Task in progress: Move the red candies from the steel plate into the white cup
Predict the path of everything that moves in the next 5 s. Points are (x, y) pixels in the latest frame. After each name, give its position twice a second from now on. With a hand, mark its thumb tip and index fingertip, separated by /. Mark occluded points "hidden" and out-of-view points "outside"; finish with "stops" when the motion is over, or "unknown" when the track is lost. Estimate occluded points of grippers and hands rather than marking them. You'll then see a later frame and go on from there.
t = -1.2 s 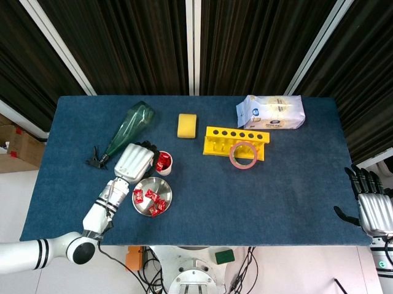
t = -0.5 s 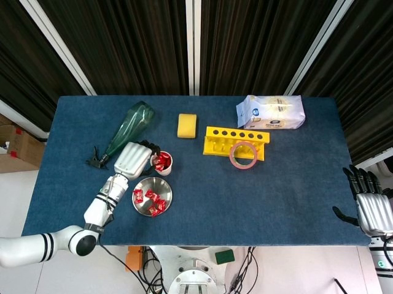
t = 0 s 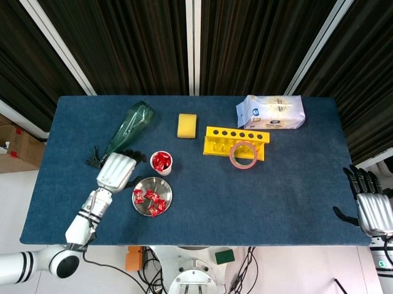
red wrapped candy: (138, 196) (138, 196) (138, 196) (138, 196) (138, 189) (144, 174) (155, 159) stops
left robot hand: (140, 178)/(146, 159) (129, 203)/(138, 180) (135, 205)/(143, 184) (135, 203)/(143, 186) (137, 194)/(142, 179) (144, 181)/(148, 165) (154, 166)/(158, 153) (152, 172)/(159, 146) (150, 203)/(157, 186) stops

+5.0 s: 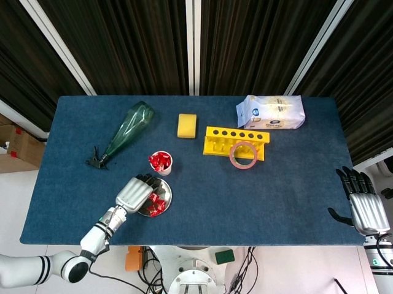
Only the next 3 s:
red wrapped candy: (151, 196) (151, 200) (151, 189) (154, 166) (156, 159) stops
red wrapped candy: (155, 198) (155, 202) (156, 190) (159, 168) (162, 160) stops
left robot hand: (151, 203)/(158, 185) (150, 204)/(155, 190) (151, 192)/(156, 182) (153, 171)/(158, 159) (154, 165)/(160, 152) (153, 165)/(159, 151) (123, 174)/(126, 155)

